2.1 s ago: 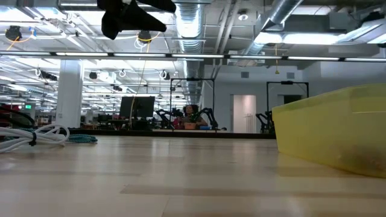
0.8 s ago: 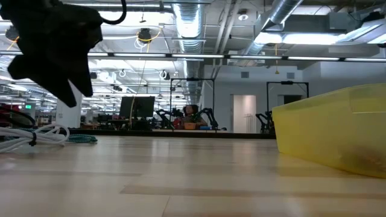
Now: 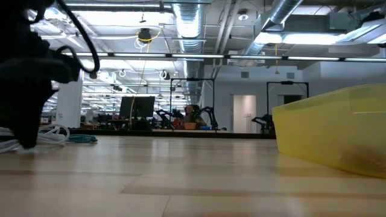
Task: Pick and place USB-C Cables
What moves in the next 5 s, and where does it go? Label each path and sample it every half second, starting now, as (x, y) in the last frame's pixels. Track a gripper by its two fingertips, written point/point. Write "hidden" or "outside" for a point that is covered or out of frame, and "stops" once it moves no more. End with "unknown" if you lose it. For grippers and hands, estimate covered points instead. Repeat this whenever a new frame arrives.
white coiled USB-C cable: (31, 138) (36, 139) (102, 99) (176, 33) hidden hidden hidden hidden hidden hidden (200, 2)
robot's left gripper: (14, 145)/(28, 147) (16, 158)/(18, 158) (94, 125)/(94, 125) (208, 34)/(208, 34) outside outside outside outside outside outside outside

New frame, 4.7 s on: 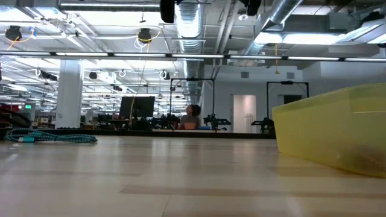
white coiled USB-C cable: (199, 1) (201, 2) (201, 4) (201, 4) (201, 5) (202, 2) (210, 3) (218, 3) (222, 4) (222, 6) (230, 10)
robot's left gripper: outside outside outside outside outside outside outside outside outside outside (233, 2)/outside

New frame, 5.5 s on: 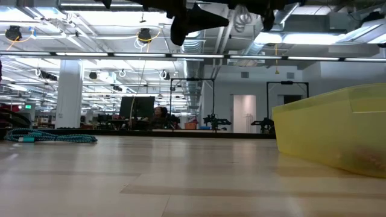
white coiled USB-C cable: (242, 16) (288, 21) (309, 22) (336, 32) (361, 56) (371, 86) (370, 117) (367, 127) (365, 129) (363, 133) (362, 138)
robot's left gripper: (229, 20)/(236, 1) (227, 24)/(234, 2) (227, 25)/(233, 1) (224, 31)/(231, 9) (220, 39)/(227, 18) (218, 43)/(225, 22) (218, 43)/(225, 23) (216, 46)/(224, 27) stops
robot's right gripper: (228, 1)/(228, 3) (275, 22)/(274, 23) (303, 15)/(300, 14) (327, 51)/(323, 49) (356, 72)/(348, 70) (378, 122)/(367, 120) (383, 154)/(371, 152) (371, 137)/(361, 135) (368, 141)/(357, 139) (372, 149)/(361, 147) (361, 147)/(350, 145)

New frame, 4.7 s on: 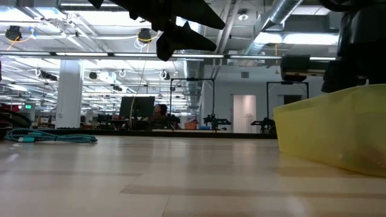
white coiled USB-C cable: (363, 135) (361, 140) (360, 143) (359, 145) stops
robot's left gripper: (216, 47)/(223, 29) (216, 47)/(223, 29) (216, 47)/(223, 29) (216, 47)/(223, 29) (216, 47)/(223, 29) (216, 47)/(223, 29) (215, 49)/(222, 31) (184, 66)/(191, 54) (178, 70)/(185, 60) (174, 77)/(183, 68) (145, 95)/(152, 93)
robot's right gripper: (367, 148)/(356, 146) (366, 153)/(355, 151) (369, 166)/(358, 164) (377, 169)/(352, 164) (384, 166)/(339, 158) (380, 141)/(336, 136) (354, 100)/(322, 101) (326, 44)/(305, 52) outside/(247, 1) outside outside/(251, 6)

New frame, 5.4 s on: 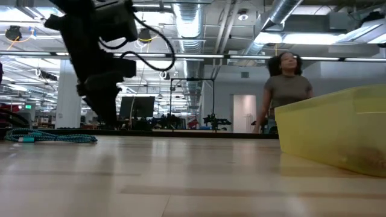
teal braided USB-C cable: (51, 136) (51, 136) (51, 137) (50, 137) (87, 111) (135, 54) (165, 27) (190, 24) (210, 22) (217, 25) (218, 27)
robot's left gripper: (113, 124)/(117, 126) (84, 116)/(88, 116) (62, 133)/(65, 137) (54, 145)/(55, 146) (98, 121)/(98, 121) (142, 56)/(142, 56) (171, 18)/(171, 18) (192, 18)/(193, 18) (218, 12)/(218, 12) (224, 17)/(224, 16) (226, 16)/(227, 15)
robot's right gripper: outside outside outside/(294, 5) outside/(293, 4) outside (314, 10)/(311, 17) outside/(282, 4) (243, 1)/(242, 23) (224, 1)/(224, 24) outside/(221, 19) (220, 1)/(220, 10)

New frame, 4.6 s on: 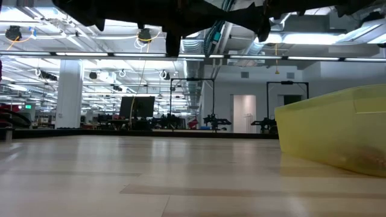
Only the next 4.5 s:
teal braided USB-C cable: (218, 26) (218, 27) (265, 34) (312, 41) (358, 53) hidden hidden hidden hidden hidden
robot's left gripper: (225, 19)/(226, 18) (226, 16)/(227, 15) (220, 33)/(224, 22) (212, 56)/(216, 41) (210, 60)/(214, 46) (208, 63)/(213, 49) (205, 69)/(210, 57) stops
robot's right gripper: outside/(221, 18) (220, 4)/(220, 6) (238, 9)/(238, 9) outside (382, 6)/(382, 6) outside outside outside outside outside

